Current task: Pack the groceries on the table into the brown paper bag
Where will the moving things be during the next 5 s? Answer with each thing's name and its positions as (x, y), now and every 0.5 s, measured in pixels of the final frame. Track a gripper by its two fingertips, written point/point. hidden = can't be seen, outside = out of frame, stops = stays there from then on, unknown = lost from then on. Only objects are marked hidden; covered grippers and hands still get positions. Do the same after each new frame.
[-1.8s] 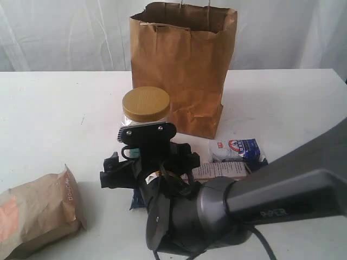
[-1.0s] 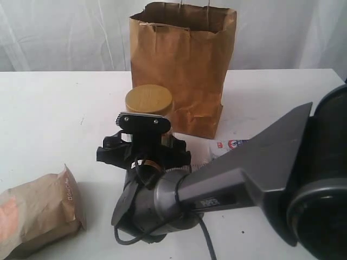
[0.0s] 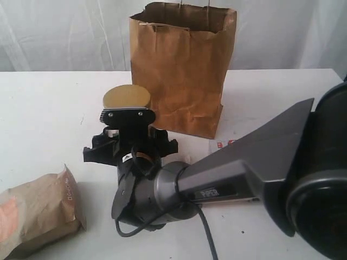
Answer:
clear jar with gold lid: (130, 130) (98, 134) (89, 135) (74, 99) (85, 3) hidden (192, 19) hidden hidden hidden hidden
robot's right gripper: (110, 134)/(151, 130) (81, 141)/(123, 129) (72, 136)/(116, 123) (52, 98)/(103, 87) outside outside outside outside/(217, 2) outside/(217, 1) outside/(211, 7) (167, 2)/(210, 9)

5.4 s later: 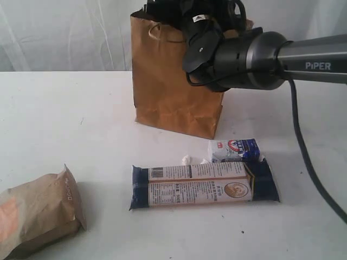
robot's left gripper: outside outside outside outside outside outside outside outside outside/(2, 61) outside outside
robot's right gripper: outside/(211, 3) outside (134, 0)/(143, 0) (198, 42)/(198, 42) (272, 74)/(272, 74) (224, 180)/(224, 180) outside (238, 244)/(238, 244) outside (134, 193)/(134, 193) (55, 178)/(55, 178)

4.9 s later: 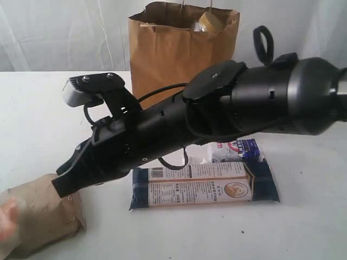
brown pouch with orange label: (34, 216) (34, 216) (36, 215) (47, 214) (47, 214) (51, 212) (57, 206) (60, 198) (60, 194) (58, 192) (55, 192)
robot's left gripper: outside outside/(5, 179) outside/(3, 183) outside outside outside/(6, 152) outside/(5, 155) outside/(9, 156) outside/(17, 161) outside/(37, 158) (15, 181)/(37, 163)
robot's right gripper: (61, 178)/(61, 178) (49, 187)/(49, 187) (44, 195)/(44, 195) (41, 201)/(41, 201) (65, 181)/(65, 180) (81, 187)/(81, 187) (96, 174)/(96, 174) (99, 179)/(99, 179) (102, 182)/(102, 182) (99, 187)/(99, 187) (96, 191)/(96, 191)

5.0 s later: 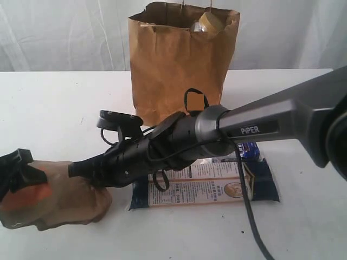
brown pouch with orange label: (55, 193) (53, 180) (63, 158) (59, 97) (61, 45) (86, 22) (109, 1) (124, 2) (139, 6) (154, 33) (155, 35)
robot's left gripper: (13, 183)/(39, 162) (21, 172)/(38, 158) (48, 132)/(58, 123) (28, 67)/(36, 58) outside outside outside outside outside outside outside
robot's right gripper: (96, 191)/(96, 191) (95, 191)/(95, 191) (115, 168)/(115, 168) (149, 180)/(149, 180) (173, 126)/(173, 126) (284, 152)/(285, 152) (295, 173)/(295, 173) (274, 228)/(274, 228) (248, 218)/(248, 218) (239, 207)/(239, 207) (235, 210)/(235, 210)

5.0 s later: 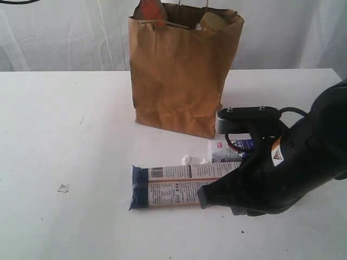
robot's right gripper: (235, 209)/(235, 209) (227, 196)/(227, 196) (236, 179)/(236, 179) (257, 209)/(257, 209) (240, 179)/(240, 179) (271, 136)/(271, 136) (242, 145)/(255, 121) (229, 134)/(247, 110) (227, 143)/(244, 118) (237, 157)/(248, 138) (246, 152)/(254, 136)

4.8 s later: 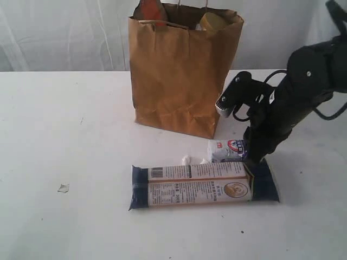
small blue and white packet: (234, 151) (234, 151) (234, 151) (234, 151) (234, 151) (234, 151) (233, 151) (233, 148) (223, 131) (163, 82) (146, 26)
robot's right gripper: (247, 150)/(256, 135) (242, 150)/(251, 134) (243, 171)/(240, 141) (233, 173)/(238, 145) (225, 173)/(244, 153) (241, 162)/(250, 136) (228, 158)/(239, 134) (220, 155)/(236, 142) (223, 139)/(241, 128) (196, 135)/(217, 131) outside

